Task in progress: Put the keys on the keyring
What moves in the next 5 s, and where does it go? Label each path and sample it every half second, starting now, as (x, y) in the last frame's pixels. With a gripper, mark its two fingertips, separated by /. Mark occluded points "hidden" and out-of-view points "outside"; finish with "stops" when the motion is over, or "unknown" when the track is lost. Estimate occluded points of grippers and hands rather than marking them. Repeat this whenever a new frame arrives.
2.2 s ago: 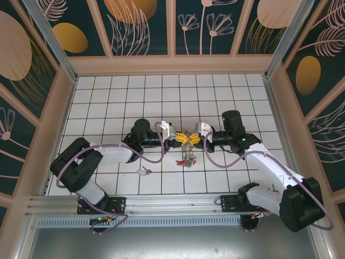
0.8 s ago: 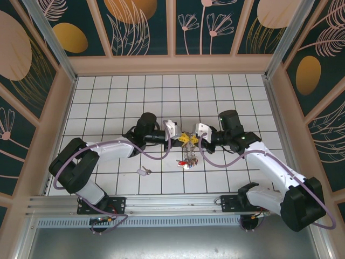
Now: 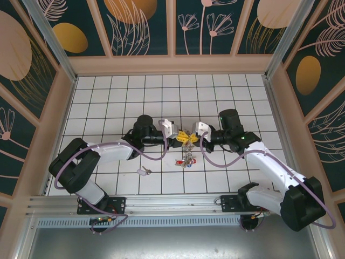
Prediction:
large metal keyring with keys: (188, 148) (188, 148) (188, 147) (188, 147) (188, 147) (188, 148) (188, 148) (180, 140) (155, 123) (149, 123) (144, 124)
key with red tag: (185, 142) (185, 142) (184, 142) (184, 142) (185, 142) (185, 143) (186, 143) (175, 133) (151, 118) hidden hidden
robot's left gripper: (188, 138)/(188, 140) (188, 140)/(188, 141) (188, 139)/(188, 139) (188, 138)/(188, 138) (188, 137)/(189, 140) (189, 139)/(189, 142) (189, 140)/(189, 141) (178, 129)/(178, 130) (153, 114)/(153, 114) (141, 112)/(141, 112) (140, 114)/(140, 114)
robot's right gripper: (189, 140)/(189, 140) (190, 141)/(190, 141) (192, 140)/(193, 137) (191, 139)/(192, 137) (190, 139)/(190, 139) (190, 140)/(190, 140) (190, 141)/(191, 141) (194, 140)/(196, 131) (173, 162)/(173, 152) (157, 175)/(155, 168) (151, 178)/(149, 170)

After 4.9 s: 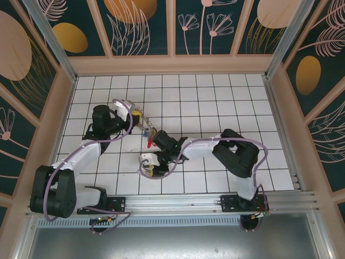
key with translucent tag: (143, 172) (142, 172) (141, 172) (141, 172) (140, 171) (139, 171) (143, 171) (152, 167) hidden hidden hidden
robot's right gripper: (150, 176)/(148, 168) (148, 177)/(146, 170) (144, 176)/(143, 172) (144, 175)/(144, 173) (145, 175)/(144, 169) (143, 176)/(142, 169) (143, 177)/(143, 171) (164, 170)/(164, 163) (158, 166)/(161, 159) (154, 165)/(160, 162) (157, 167)/(163, 165)

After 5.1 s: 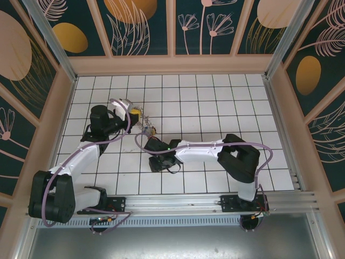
robot's right gripper: (155, 167)/(161, 165) (156, 168)/(163, 165) (159, 168)/(165, 166) (159, 168)/(165, 166) (160, 169)/(166, 167) (161, 169)/(165, 167) (162, 167)/(167, 165) stops

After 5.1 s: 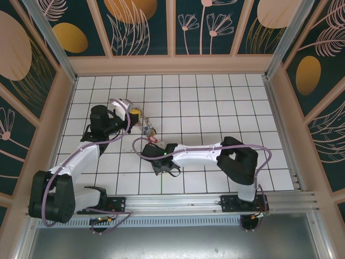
large metal keyring with keys: (144, 122) (151, 126) (164, 134) (171, 136) (172, 137) (175, 145) (169, 155) stops
key with translucent tag: hidden (177, 153) (184, 141) (185, 136) (180, 136) (188, 131) (202, 134) (206, 137) hidden (208, 133) (197, 142)
robot's left gripper: (139, 112)/(140, 112) (143, 114)/(143, 114) (160, 123)/(160, 123) (169, 126)/(169, 127) (170, 128)/(171, 128) (173, 130)/(173, 131) (174, 140)/(175, 140) (182, 143)/(182, 143) stops
robot's right gripper: (163, 165)/(163, 165) (170, 160)/(170, 160) (189, 137)/(189, 137) (185, 132)/(185, 132) (179, 134)/(179, 134) (185, 129)/(186, 129) (206, 132)/(206, 132) (205, 135)/(205, 135) (212, 138)/(212, 138) (208, 137)/(214, 135) (197, 143)/(199, 137)

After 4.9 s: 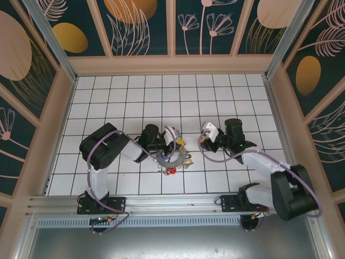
large metal keyring with keys: (171, 156) (171, 156) (171, 156) (171, 156) (171, 156) (172, 154) (173, 154) (174, 153) (176, 152) stops
key with translucent tag: (199, 142) (188, 145) (184, 148) (184, 148) (184, 147) (184, 145) (184, 144) (184, 143) (187, 142) stops
robot's right gripper: (199, 140)/(202, 134) (189, 142)/(189, 136) (186, 146)/(185, 142) (185, 146)/(184, 142) (185, 144)/(185, 144) (185, 143)/(185, 143) (186, 142)/(186, 142) (187, 142)/(187, 142) (189, 141)/(189, 141) stops

